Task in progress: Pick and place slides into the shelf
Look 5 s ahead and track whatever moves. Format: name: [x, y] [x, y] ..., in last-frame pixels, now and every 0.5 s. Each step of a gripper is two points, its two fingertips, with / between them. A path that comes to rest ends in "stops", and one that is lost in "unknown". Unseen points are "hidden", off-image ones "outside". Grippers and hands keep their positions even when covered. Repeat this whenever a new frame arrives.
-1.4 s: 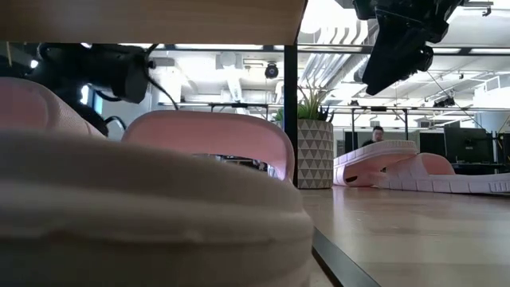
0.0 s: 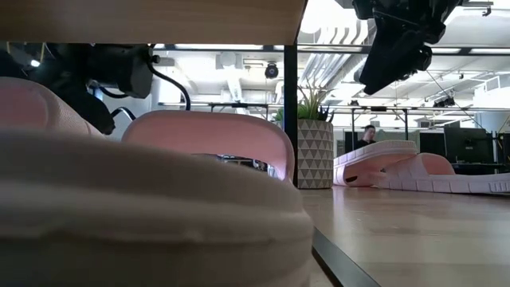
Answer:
left gripper: [108, 147]/[117, 145] [110, 150]/[121, 147] [113, 153]/[124, 149] [116, 155]/[127, 151] [120, 155]/[135, 151] [100, 152]/[116, 150] [104, 153]/[120, 150] [100, 155]/[116, 151] [101, 156]/[117, 152] [106, 158]/[122, 154] [108, 159]/[124, 156]
right gripper: [365, 92]/[371, 95] [368, 94]/[375, 96] [371, 96]/[378, 98] [375, 97]/[381, 100] [375, 97]/[381, 100] [376, 98]/[383, 100] [378, 99]/[384, 101] stops

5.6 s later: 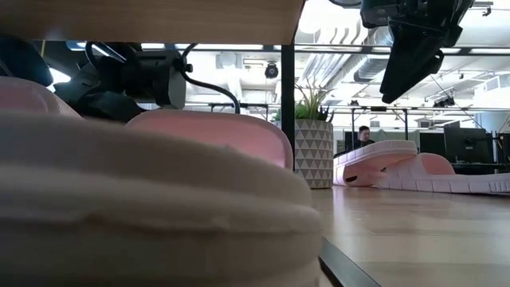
pink slide sandal: [148, 202] [155, 211] [160, 211] [163, 213] [159, 205] [159, 205] [161, 204] [190, 194] stops
pink slide sandal: [36, 155] [39, 156] [42, 157] [51, 159] [73, 166] [75, 166] [76, 167] [97, 178] stops
wooden shelf with black frame: [154, 104] [155, 102] [159, 101] [166, 101] [177, 105] [178, 105] [178, 105] [184, 112] stops
left gripper: [108, 159]/[124, 156] [116, 159]/[132, 156] [123, 159]/[138, 156] [131, 160]/[147, 157] [127, 161]/[147, 159] [127, 161]/[147, 159] [126, 161]/[146, 159] [100, 163]/[120, 162] stops
right gripper: [382, 100]/[388, 104] [379, 100]/[385, 103] [378, 100]/[385, 103] [377, 99]/[383, 102] [374, 98]/[380, 100] [371, 96]/[376, 99] stops

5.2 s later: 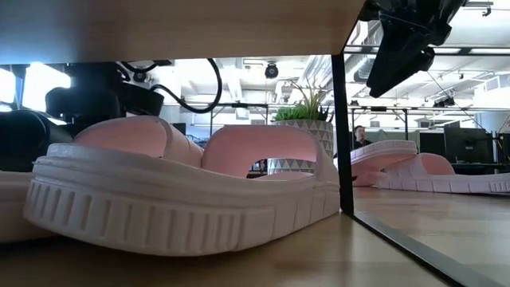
left gripper: [102, 166]/[122, 164] [101, 164]/[120, 162] [97, 155]/[113, 153] [106, 150]/[120, 150] [113, 147]/[125, 147] [117, 146]/[128, 146] [119, 146]/[131, 146] [123, 146]/[135, 146] stops
right gripper: [370, 96]/[376, 98] [367, 93]/[373, 96] [370, 97]/[377, 99] [374, 115]/[380, 116] [357, 140]/[379, 140] [329, 163]/[374, 161] [325, 167]/[368, 167] [316, 173]/[358, 173] [318, 170]/[355, 168] [327, 164]/[354, 162] [323, 167]/[350, 165]

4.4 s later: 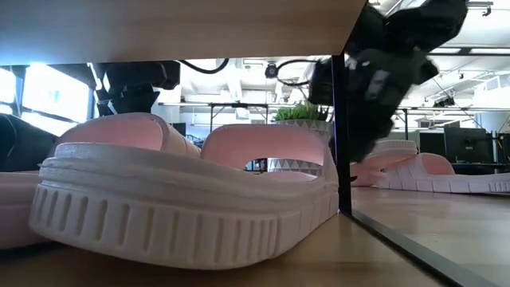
pink slide sandal: [189, 197] [189, 197] [189, 197] [196, 198] [212, 200] [229, 203] [239, 204] stops
pink slide sandal: [93, 178] [93, 178] [93, 178] [91, 178] [86, 178] [81, 178] stops
left gripper: [125, 146]/[137, 146] [125, 146]/[137, 146] [125, 146]/[137, 146] [128, 146]/[139, 146] [134, 145]/[146, 145] [140, 144]/[152, 144] [155, 136]/[166, 135] [184, 116]/[191, 115] [198, 97]/[203, 95] [188, 97]/[193, 96] [192, 93]/[197, 93]
right gripper: [328, 163]/[355, 162] [324, 166]/[351, 164] [320, 170]/[346, 167] [319, 171]/[342, 167] [322, 169]/[342, 165] [326, 167]/[341, 163] [336, 152]/[347, 150] [354, 119]/[361, 119] [375, 93]/[379, 96] [386, 95]/[391, 98] [383, 103]/[389, 107]

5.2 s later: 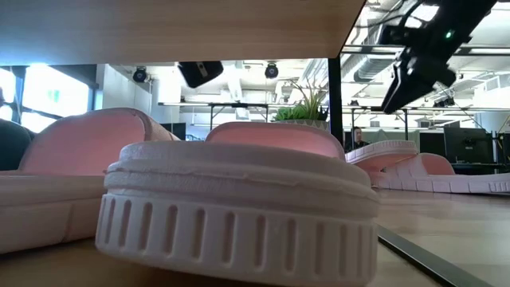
pink slide sandal: [371, 163] [371, 163] [372, 164] [377, 159] [380, 161] [382, 163] stops
left gripper: [191, 88]/[196, 88] [189, 92]/[194, 92] [189, 92]/[194, 92] [190, 92]/[194, 92] [199, 93]/[203, 93] [206, 93]/[211, 93] [209, 89]/[215, 90] [208, 95]/[225, 93] [205, 103]/[236, 98] [204, 107]/[241, 100] [203, 107]/[240, 101]
right gripper: [382, 109]/[389, 113] [384, 132]/[390, 143] [392, 158]/[440, 151] [389, 148]/[427, 154] [382, 105]/[413, 116] [377, 71]/[400, 85] [383, 74]/[393, 77] [387, 100]/[394, 102] [390, 133]/[395, 134] [386, 158]/[410, 147] [377, 155]/[407, 156]

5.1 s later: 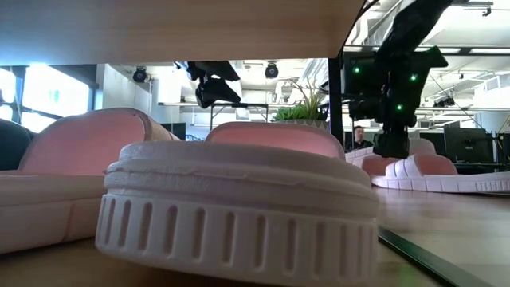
pink slide sandal: [386, 160] [390, 159] [391, 161] [393, 154] [388, 105] [379, 34] [366, 7] [357, 8] [351, 12] stops
left gripper: [203, 108]/[240, 101] [203, 108]/[240, 101] [203, 108]/[240, 101] [203, 108]/[240, 102] [207, 103]/[245, 93] [215, 93]/[252, 77] outside outside outside outside outside
right gripper: [375, 153]/[405, 159] [377, 155]/[405, 160] [376, 155]/[403, 161] [375, 143]/[404, 152] [377, 99]/[403, 102] [381, 39]/[399, 27] outside outside outside outside outside

